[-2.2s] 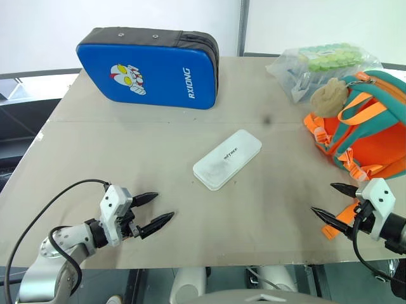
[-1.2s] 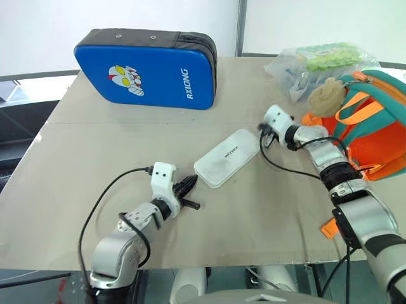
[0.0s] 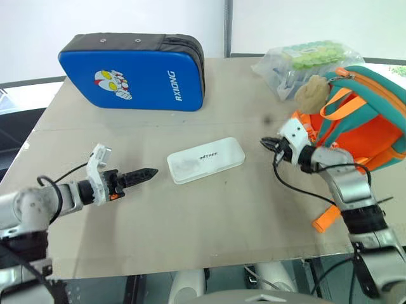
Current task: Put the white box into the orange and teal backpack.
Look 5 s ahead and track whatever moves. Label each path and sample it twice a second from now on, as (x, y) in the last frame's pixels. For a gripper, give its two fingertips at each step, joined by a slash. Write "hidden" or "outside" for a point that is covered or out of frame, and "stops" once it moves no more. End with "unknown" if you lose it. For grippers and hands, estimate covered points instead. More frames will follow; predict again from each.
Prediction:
white box: (206, 160) (204, 165) (199, 170) (215, 167) (228, 160) (226, 159) (219, 155) (198, 132) (186, 89) (175, 45) (178, 75)
orange and teal backpack: (355, 120) (362, 125) (366, 127) (370, 127) (370, 127) (368, 125) (361, 118) (342, 111) (303, 121) (265, 131) (262, 130)
beige plush zipper charm: (313, 95) (320, 98) (324, 100) (330, 100) (330, 100) (327, 99) (320, 88) (303, 73) (261, 105) (220, 137) (216, 140)
left gripper: (157, 170)/(158, 171) (176, 162)/(166, 172) (188, 159)/(179, 169) (199, 161)/(193, 167) (213, 153)/(207, 158) (212, 152)/(206, 158) (205, 149)/(200, 155) (183, 128)/(180, 135) (161, 84)/(158, 96) (140, 41)/(135, 57) (149, 71)/(143, 81)
right gripper: (261, 139)/(260, 141) (245, 141)/(244, 145) (238, 149)/(238, 153) (285, 132)/(277, 136) (361, 134)/(331, 140) (359, 140)/(338, 143) (330, 118)/(326, 117) (307, 105)/(303, 102) (287, 130)/(282, 130) (267, 156)/(262, 158) (278, 157)/(272, 160)

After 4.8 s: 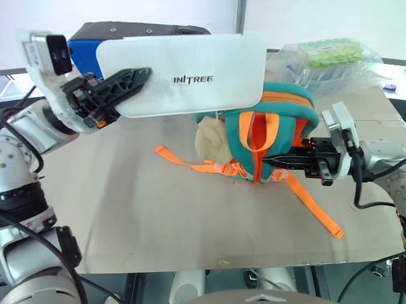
white box: (183, 75) (174, 77) (177, 88) (185, 98) (199, 111) hidden hidden hidden hidden hidden hidden
orange and teal backpack: (260, 130) (264, 130) (268, 131) (275, 128) (281, 130) (282, 132) (281, 133) (278, 134) (280, 135) (279, 134) (277, 132)
beige plush zipper charm: (213, 140) (220, 141) (225, 143) (233, 141) (233, 143) (225, 136) (219, 117) (213, 101) (215, 102) (207, 109) (195, 118)
left gripper: (152, 69)/(145, 80) (148, 75)/(142, 85) (156, 89)/(150, 97) (168, 101)/(163, 107) (211, 116)/(207, 120) (247, 126)/(248, 134) (234, 144)/(240, 159) (235, 149)/(246, 168) (210, 124)/(206, 131) (204, 111)/(199, 118) (197, 112)/(192, 121)
right gripper: (266, 157)/(261, 160) (289, 157)/(284, 161) (293, 156)/(288, 159) (297, 152)/(292, 155) (293, 151)/(288, 153) (286, 153)/(281, 155) (282, 157)/(276, 160) (278, 160)/(272, 163) (278, 162)/(272, 164) (281, 155)/(276, 157) (287, 143)/(282, 144)

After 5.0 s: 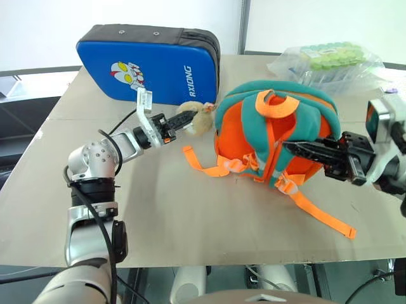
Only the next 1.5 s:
orange and teal backpack: (277, 132) (271, 123) (274, 118) (277, 128)
beige plush zipper charm: (195, 118) (197, 139) (186, 130) (202, 143)
left gripper: (197, 112)/(192, 121) (200, 132)/(197, 139) (192, 124)/(188, 132) (174, 127)/(189, 134)
right gripper: (287, 143)/(282, 144) (301, 118)/(298, 115) (294, 122)/(287, 125) (331, 133)/(314, 151)

